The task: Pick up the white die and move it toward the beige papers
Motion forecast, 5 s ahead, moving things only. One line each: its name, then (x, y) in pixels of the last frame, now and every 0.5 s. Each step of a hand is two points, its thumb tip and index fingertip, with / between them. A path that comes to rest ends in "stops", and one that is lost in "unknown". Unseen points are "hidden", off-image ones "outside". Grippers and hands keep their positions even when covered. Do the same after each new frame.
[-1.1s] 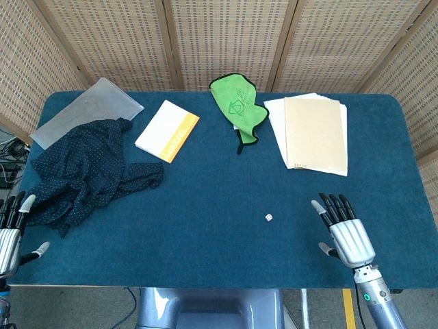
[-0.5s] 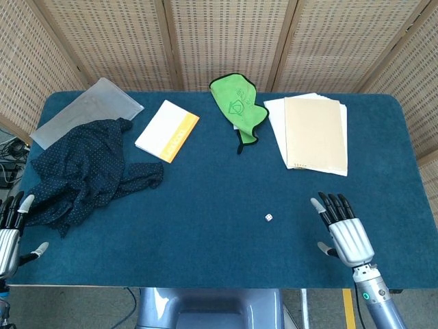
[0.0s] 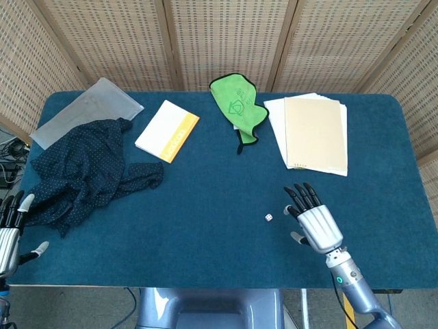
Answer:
white die: (268, 217) (268, 217) (268, 217) (268, 217) (268, 217) (268, 217) (267, 216) (266, 211) (269, 199) (272, 189) hidden
right hand: (292, 234)/(285, 212) (269, 228)/(261, 213) (266, 223)/(260, 210) (271, 222)/(265, 211) (273, 224)/(266, 212) (271, 222)/(266, 213) (268, 219)/(265, 213) (268, 214)/(265, 208) (270, 201)/(267, 195) (275, 194)/(271, 184) (285, 204)/(274, 178)

